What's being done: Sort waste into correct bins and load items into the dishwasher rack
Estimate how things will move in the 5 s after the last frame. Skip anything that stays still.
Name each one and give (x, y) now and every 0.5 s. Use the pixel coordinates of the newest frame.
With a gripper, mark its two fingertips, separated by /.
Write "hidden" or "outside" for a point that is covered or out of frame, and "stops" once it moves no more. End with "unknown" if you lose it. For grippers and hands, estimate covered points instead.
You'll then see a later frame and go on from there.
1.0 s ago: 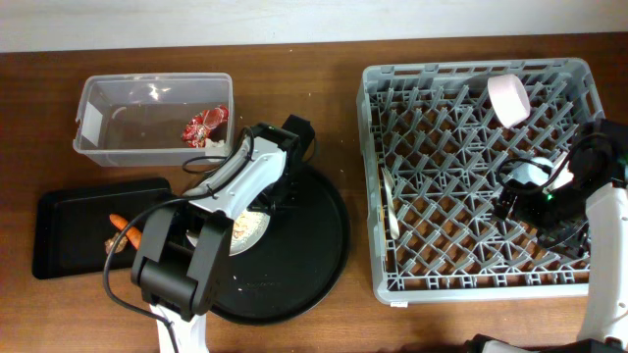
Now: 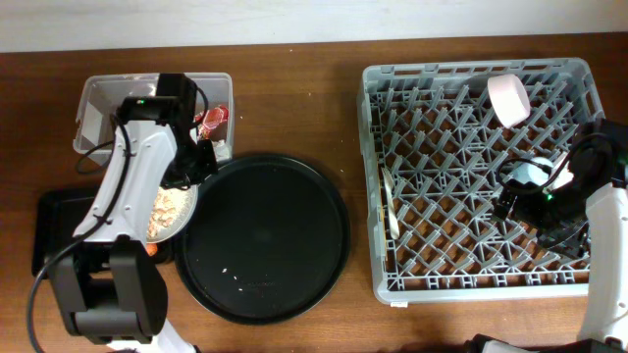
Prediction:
white plate: (156, 201) (157, 198) (160, 196) (149, 193) (138, 189) (132, 184) (206, 151) (333, 98) (423, 99) (425, 109) (415, 107)
pile of beige food scraps: (160, 209) (150, 210) (148, 213) stops
robot's left gripper: (198, 182)/(198, 182) (190, 171)/(190, 171) (181, 169)/(181, 169) (158, 169)/(158, 169) (138, 171)/(138, 171) (125, 166)/(125, 166) (185, 175)/(185, 175) (348, 145)/(348, 145) (438, 103)/(438, 103) (433, 117)/(433, 117) (411, 139)/(435, 135)

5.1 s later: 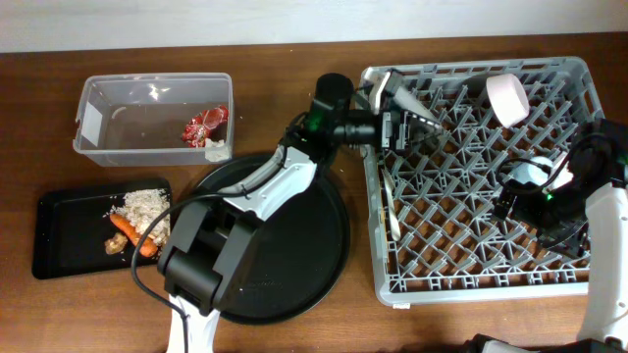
robot's left gripper: (424, 127)/(443, 130) (392, 167)/(418, 160) (184, 188)/(232, 173) (141, 233)/(192, 214) (140, 249)/(194, 237) (140, 249)/(195, 237) (140, 249)/(195, 237) (140, 249)/(195, 237) (160, 228)/(214, 226) (165, 223)/(219, 224) (165, 223)/(219, 225)
robot's right gripper: (493, 218)/(543, 245) (493, 218)/(542, 245) (449, 185)/(496, 196) (444, 200)/(493, 202) (458, 216)/(512, 218) (445, 215)/(499, 208) (447, 212)/(500, 212) stops

